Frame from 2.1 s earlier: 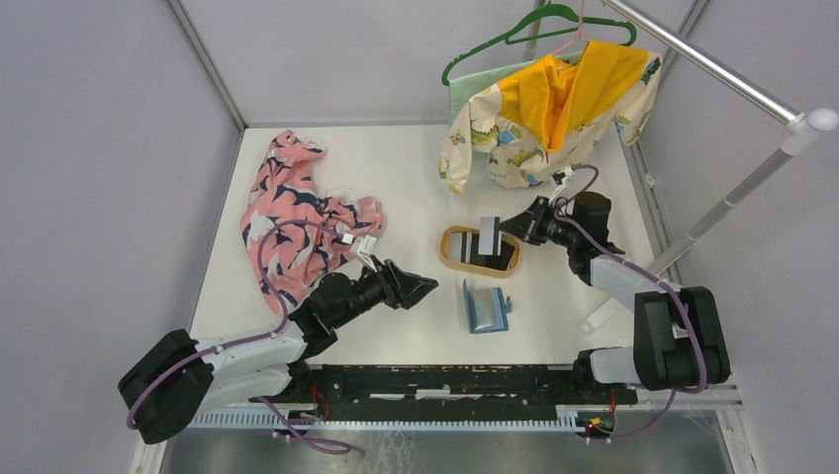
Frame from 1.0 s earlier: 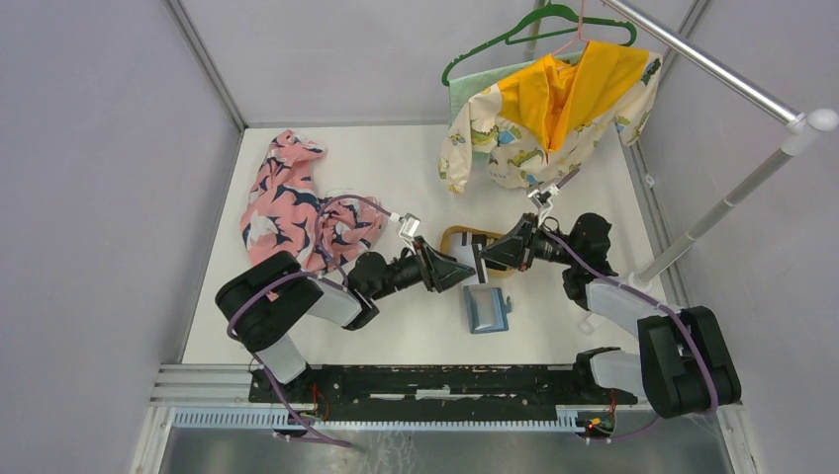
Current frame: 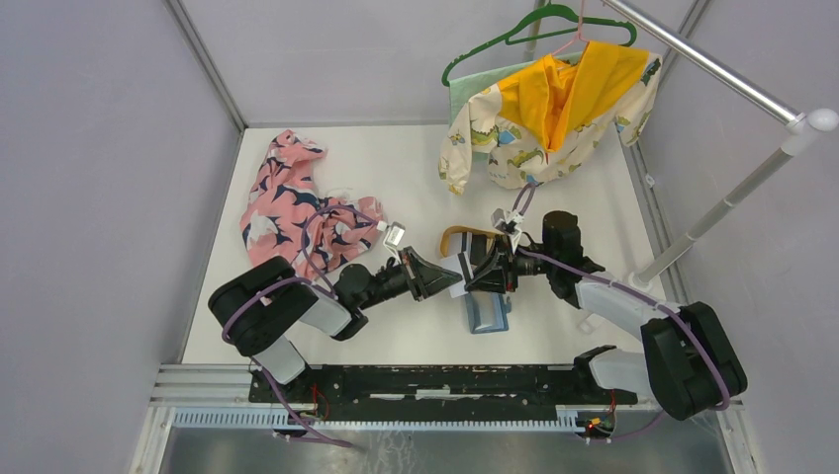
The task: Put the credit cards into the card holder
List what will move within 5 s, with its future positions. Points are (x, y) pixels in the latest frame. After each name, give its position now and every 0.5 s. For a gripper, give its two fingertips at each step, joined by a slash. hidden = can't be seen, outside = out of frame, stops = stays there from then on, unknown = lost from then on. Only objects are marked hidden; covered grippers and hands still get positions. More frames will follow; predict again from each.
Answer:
grey card with black stripe: (458, 274) (456, 276) (456, 279) (451, 281) (438, 299) (430, 307) (430, 312) (433, 319) (437, 323) (441, 327) (447, 329)
robot's left gripper: (462, 276)/(462, 276) (458, 271)/(460, 275) (454, 275)/(455, 277) (453, 276)/(453, 276) (429, 299)/(429, 299) (422, 303)/(422, 303) (425, 310)/(425, 310) (429, 317)/(429, 317) (429, 318)/(429, 318) (432, 323)/(432, 323) (443, 325)/(443, 325)
robot's right gripper: (465, 286)/(464, 282) (463, 287)/(463, 287) (463, 288)/(463, 288) (464, 293)/(461, 278) (507, 316)/(501, 295) (506, 321)/(506, 321) (495, 323)/(495, 323) (491, 324)/(491, 324) (485, 319)/(485, 319) (467, 303)/(466, 300) (452, 301)/(450, 296)

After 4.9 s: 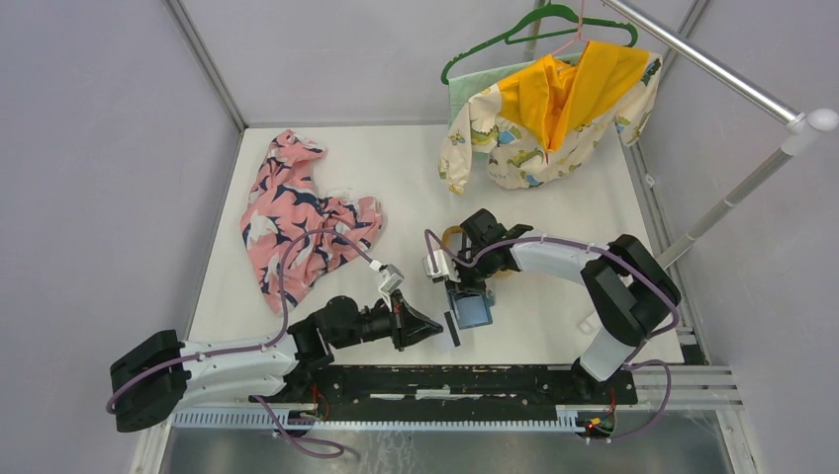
grey card with black stripe: (446, 330) (447, 323) (443, 321) (441, 321) (430, 312) (420, 303) (412, 295) (421, 293) (430, 300) stops
blue card holder: (471, 308) (468, 308) (459, 308) (441, 305) (440, 304) (439, 302) (439, 302) (447, 302) stops
robot's left gripper: (442, 326)/(442, 326) (443, 321)/(443, 321) (438, 317)/(438, 317) (437, 317)/(437, 317) (425, 310)/(425, 310) (413, 296)/(413, 296) (406, 289)/(406, 289) (421, 289)/(421, 289) (427, 300)/(427, 300) stops
robot's right gripper: (452, 298)/(450, 293) (450, 309)/(447, 300) (442, 313)/(440, 304) (429, 315)/(432, 305) (426, 311)/(429, 300) (428, 302)/(431, 291) (438, 305)/(438, 293) (447, 289)/(446, 274) (441, 289)/(440, 279) (444, 288)/(441, 275) (477, 321)/(466, 304)

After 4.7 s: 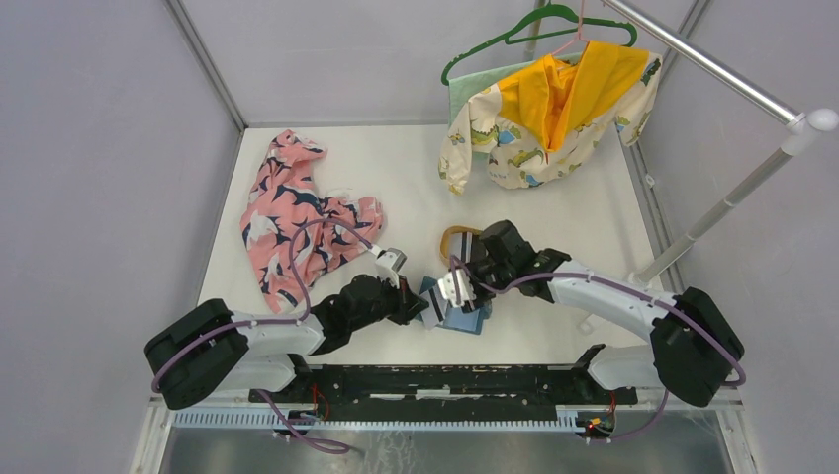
robot's right gripper: (456, 301)/(449, 283) (480, 319)/(470, 305) (478, 311)/(468, 301) (478, 309)/(469, 300) stops

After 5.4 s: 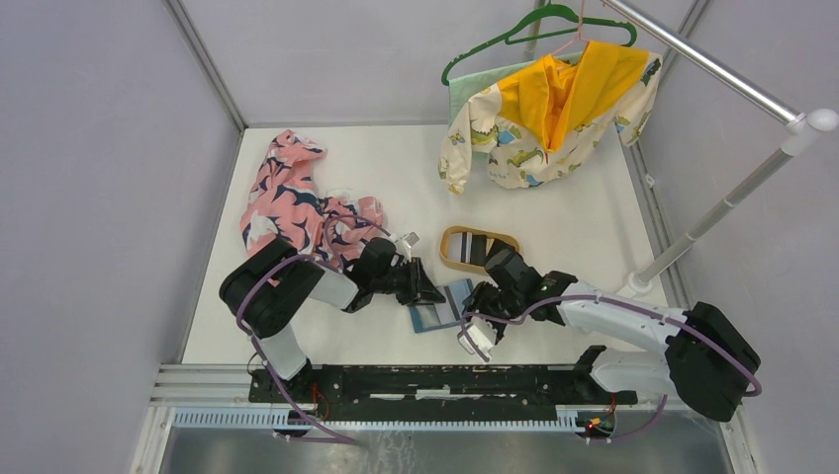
grey card with black stripe: (447, 305) hidden hidden hidden hidden (446, 279) (445, 283) (446, 287) (450, 291) stops
robot's left gripper: (441, 301)/(444, 300) (441, 301)/(444, 300) (442, 301)/(445, 301) (442, 301)/(446, 300) (442, 298)/(447, 296) (440, 299)/(446, 298) (433, 305)/(438, 304) (432, 303)/(433, 303) (434, 296)/(435, 296) (423, 297)/(425, 297) (427, 295)/(429, 295)
robot's right gripper: (474, 317)/(462, 304) (428, 325)/(428, 325) (426, 313)/(425, 312) (437, 309)/(437, 308) (445, 304)/(444, 303) (454, 307)/(452, 303) (462, 297)/(460, 294) (465, 289)/(463, 283) (467, 281)/(466, 275) (469, 286)/(468, 283) (469, 291)/(468, 285)

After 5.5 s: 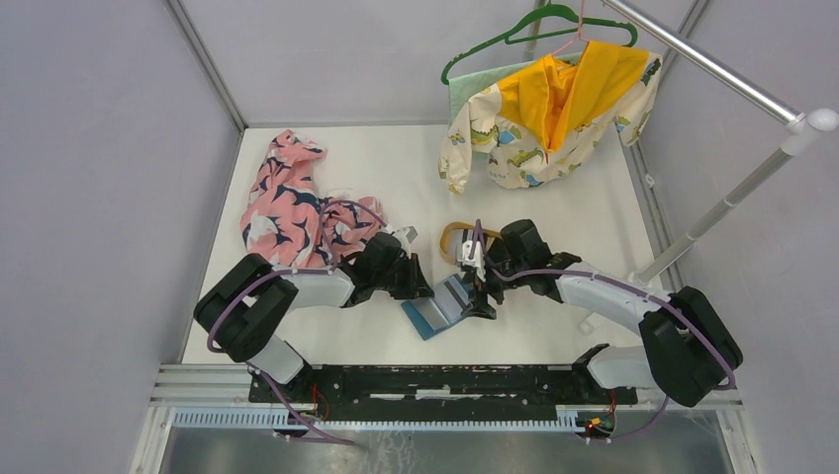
robot's right gripper: (461, 312)/(461, 283) (458, 305)/(466, 288) (460, 298)/(470, 284) stops

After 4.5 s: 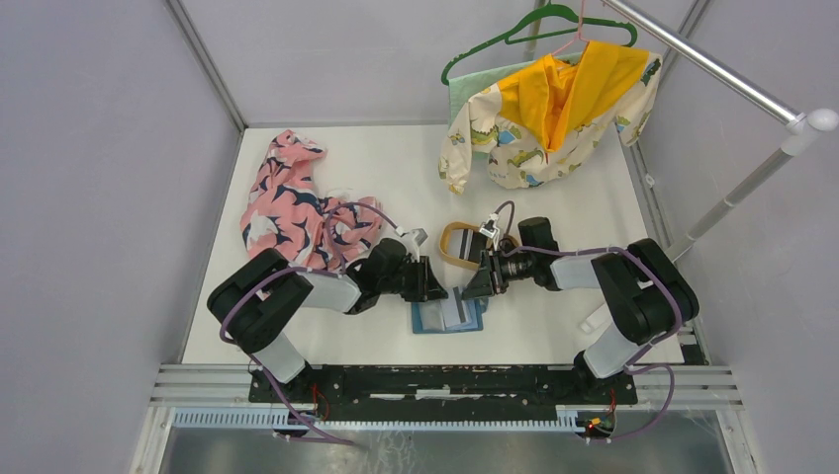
robot's left gripper: (442, 295)/(447, 295) (440, 298)/(445, 298) (440, 298)/(443, 298) (443, 313)/(445, 313) (446, 312)/(446, 312) (448, 311)/(448, 311) (449, 310)/(449, 310) (449, 309)/(449, 309) (449, 309)/(449, 309) (449, 310)/(452, 310) (440, 312)/(447, 312)
robot's right gripper: (461, 296)/(463, 294) (462, 295)/(464, 293) (465, 296)/(470, 293) (465, 298)/(471, 295) (463, 297)/(467, 294) (464, 295)/(466, 289) (473, 287)/(475, 280) (475, 295)/(475, 295) (475, 298)/(475, 298) (461, 306)/(461, 305) (454, 307)/(454, 306)

